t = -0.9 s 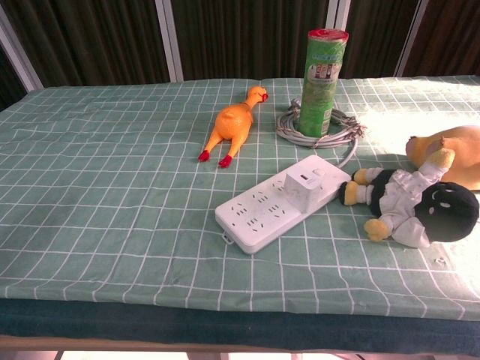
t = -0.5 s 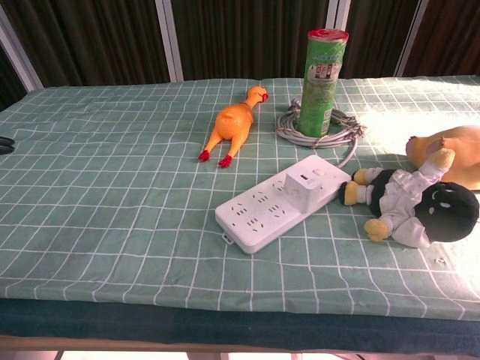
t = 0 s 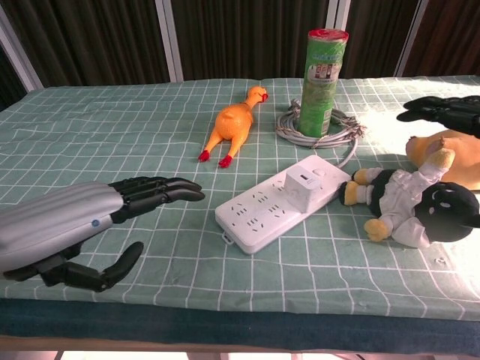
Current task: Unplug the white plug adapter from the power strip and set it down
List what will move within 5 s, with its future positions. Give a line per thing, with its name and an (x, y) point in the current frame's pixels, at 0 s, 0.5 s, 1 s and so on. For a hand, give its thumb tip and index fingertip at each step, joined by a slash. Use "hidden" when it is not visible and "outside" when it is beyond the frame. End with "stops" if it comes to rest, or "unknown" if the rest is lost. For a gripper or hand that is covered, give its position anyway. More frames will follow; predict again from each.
white plug adapter: (302, 189) (302, 189) (302, 189) (302, 188) (295, 191) (288, 193) (285, 194) (284, 193) (283, 192) (284, 182) (321, 167)
white power strip: (283, 203) (283, 203) (283, 203) (283, 202) (275, 205) (269, 206) (267, 206) stops
left robot hand: (140, 245)/(205, 196) (205, 236)/(254, 200) (235, 259)/(281, 227) (239, 256)/(284, 227) (229, 260)/(275, 231) (221, 262)/(269, 233) (218, 261)/(265, 232) (216, 260)/(263, 231) (214, 261)/(262, 232) (215, 262)/(263, 232) (207, 244)/(255, 215)
right robot hand: (462, 223)/(397, 118) (378, 227)/(322, 138) (332, 242)/(277, 160) (322, 240)/(269, 163) (307, 229)/(254, 161) (302, 224)/(256, 172) (296, 219)/(263, 183) (292, 216)/(265, 187) (290, 215)/(265, 185) (288, 206)/(265, 175) (327, 191)/(299, 160)

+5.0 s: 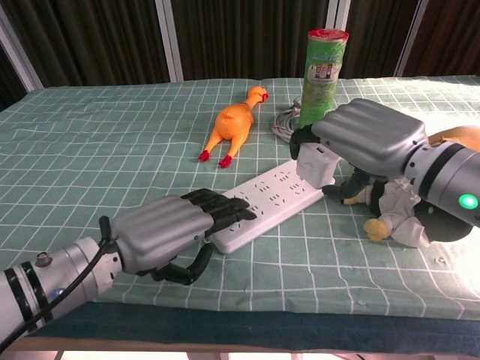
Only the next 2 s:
white plug adapter: (317, 165) (381, 198) (348, 239) stops
left robot hand: (209, 245)/(257, 217) (190, 223)/(234, 186) (177, 212)/(221, 173) (145, 201)/(192, 155) outside
right robot hand: (323, 189)/(295, 157) (396, 217)/(355, 193) (387, 249)/(309, 199) (427, 231)/(345, 158) outside

